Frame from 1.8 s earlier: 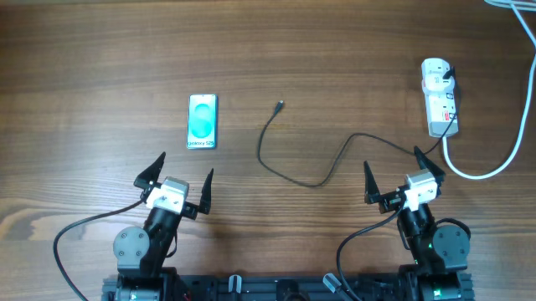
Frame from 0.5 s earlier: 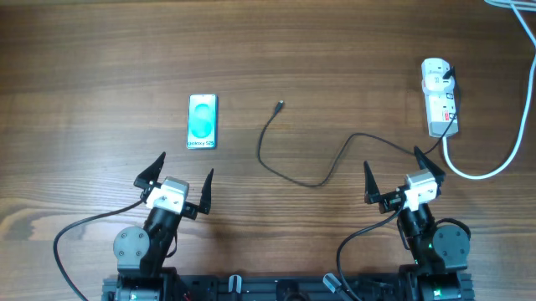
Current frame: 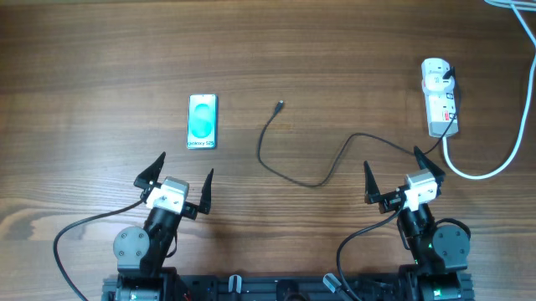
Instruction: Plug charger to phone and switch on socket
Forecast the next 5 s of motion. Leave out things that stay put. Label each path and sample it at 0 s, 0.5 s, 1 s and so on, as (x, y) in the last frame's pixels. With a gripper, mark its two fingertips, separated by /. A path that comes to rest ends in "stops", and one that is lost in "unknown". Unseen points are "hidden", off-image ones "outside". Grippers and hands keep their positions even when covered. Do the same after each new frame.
robot's left gripper: (167, 154)/(211, 170) (167, 154)/(211, 170) (167, 154)/(211, 170) (168, 154)/(212, 170) (173, 133)/(215, 149) (176, 80)/(217, 80) (184, 95)/(221, 94) (190, 124)/(225, 124) (187, 121)/(222, 119) stops

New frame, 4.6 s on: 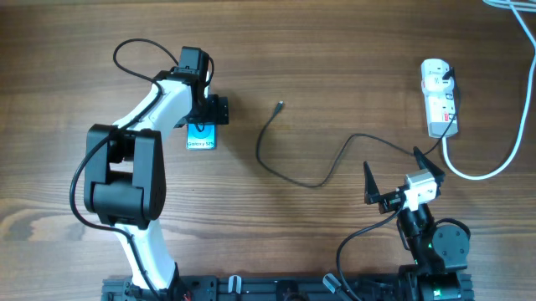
blue-screen smartphone: (202, 121) (202, 118) (201, 115) (201, 108) (215, 96) (227, 123) (236, 132) (231, 122) (228, 122) (220, 130) (204, 137)
robot's left gripper: (188, 120)/(223, 119) (191, 121)/(220, 120) (194, 121)/(216, 120) (188, 105)/(212, 103) (200, 95)/(223, 85) (219, 141)/(236, 120) (249, 146)/(260, 119) (236, 136)/(241, 107) (235, 138)/(240, 108) (222, 144)/(230, 117) (191, 153)/(203, 129)
robot's right gripper: (366, 162)/(412, 148) (366, 162)/(412, 148) (366, 162)/(412, 148) (366, 162)/(412, 148) (366, 162)/(412, 148) (366, 162)/(412, 148) (366, 162)/(412, 148) (366, 162)/(412, 148) (366, 162)/(412, 148) (366, 162)/(412, 148) (348, 176)/(382, 157)

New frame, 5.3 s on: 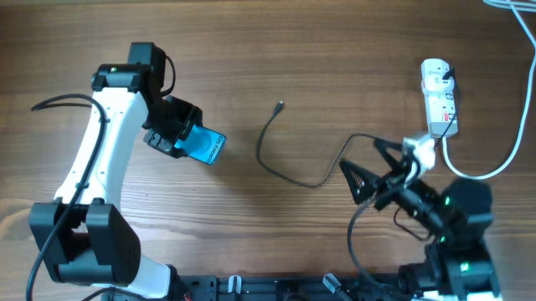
blue-screen smartphone: (194, 140) (216, 143) (238, 145) (256, 146) (258, 146) (272, 134) (333, 94) (308, 90) (297, 89) (287, 87) (248, 97)
robot's left gripper: (187, 153)/(200, 129) (196, 145)/(210, 122) (221, 149)/(234, 126) (241, 154)/(253, 130) (241, 153)/(253, 130) (250, 139)/(258, 127) (286, 104)/(300, 74) (286, 97)/(294, 77) (288, 88)/(291, 81) (282, 82)/(283, 80) (227, 118)/(228, 118)
robot's right gripper: (342, 161)/(374, 141) (317, 129)/(336, 129) (263, 139)/(279, 143) (257, 144)/(265, 148) (255, 144)/(257, 145) (276, 127)/(276, 128) (339, 94)/(339, 95) (312, 85)/(311, 86) (301, 90)/(301, 91) (302, 77)/(298, 99) (318, 114)/(342, 128)

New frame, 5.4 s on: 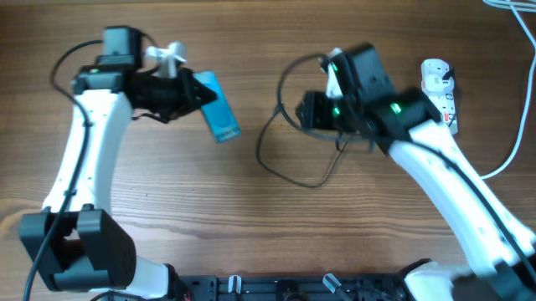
blue-screen smartphone: (215, 107) (199, 102) (199, 102) (199, 102) (199, 103) (199, 103) stops
black charger cable: (345, 145) (345, 145) (345, 145) (345, 145) (345, 145) (345, 145) (350, 149) (359, 155) (367, 160) stops
robot's left gripper: (215, 98)/(216, 98) (197, 94)/(198, 94) (197, 94)/(197, 94) (197, 94)/(197, 94) (197, 95)/(197, 94) (197, 95)/(197, 94) (197, 96)/(198, 95) stops
robot's right gripper: (298, 110)/(319, 112) (276, 91)/(284, 94) (277, 98)/(285, 101) (276, 96)/(284, 98) (277, 99)/(283, 101) (279, 105)/(284, 107) (274, 106)/(282, 109) (313, 120)/(313, 120) (313, 132)/(316, 132) (304, 135)/(315, 137) (307, 139)/(308, 139)

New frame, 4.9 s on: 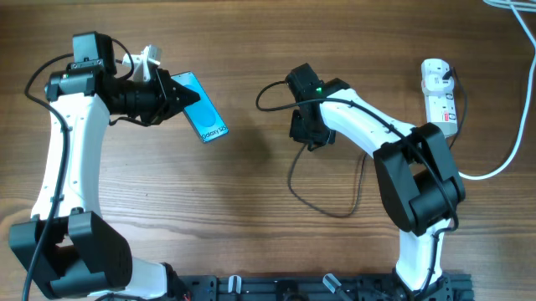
blue-screen smartphone: (199, 107) (199, 107) (203, 105) (211, 100) (218, 98) (226, 96) (230, 95) (230, 96) (232, 97) (235, 96) (246, 100)
black charger cable: (364, 161) (364, 160) (358, 165) (347, 172) (343, 173) stops
robot's left gripper: (197, 99)/(198, 98) (197, 99)/(198, 98) (197, 99)/(198, 98) (212, 85)/(212, 85) (212, 79)/(212, 79) (233, 87)/(233, 87) (233, 85)/(233, 84) (232, 86)/(232, 85) (233, 86)/(233, 85) (239, 87)/(239, 87) (254, 92)/(254, 92)
robot's right gripper: (305, 139)/(310, 140) (304, 135)/(304, 135) (284, 126)/(284, 126) (260, 155)/(260, 154) (249, 158)/(249, 158) (249, 158)/(249, 157) (250, 157)/(250, 157) (249, 156)/(249, 156) (249, 157)/(249, 157) (256, 155)/(256, 154) (262, 159)/(262, 159)

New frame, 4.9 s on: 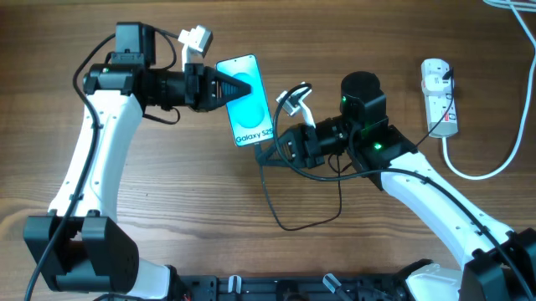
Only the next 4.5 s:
blue-screen smartphone: (245, 100) (250, 101) (255, 105) (260, 119) (251, 130) (250, 135) (249, 134) (249, 139) (248, 143) (247, 145)
robot's left gripper: (251, 91)/(251, 91) (255, 92)/(255, 92) (258, 95)/(258, 95) (263, 108)/(264, 108) (254, 122)/(255, 122) (253, 129)/(254, 128) (251, 128)/(251, 127) (251, 132)/(251, 131) (251, 137)/(251, 137) (246, 140)/(248, 139)
robot's right gripper: (259, 159)/(259, 159) (264, 158)/(263, 158) (265, 151)/(265, 151) (267, 133)/(270, 130) (273, 138)/(286, 139) (278, 141)/(294, 144) stops

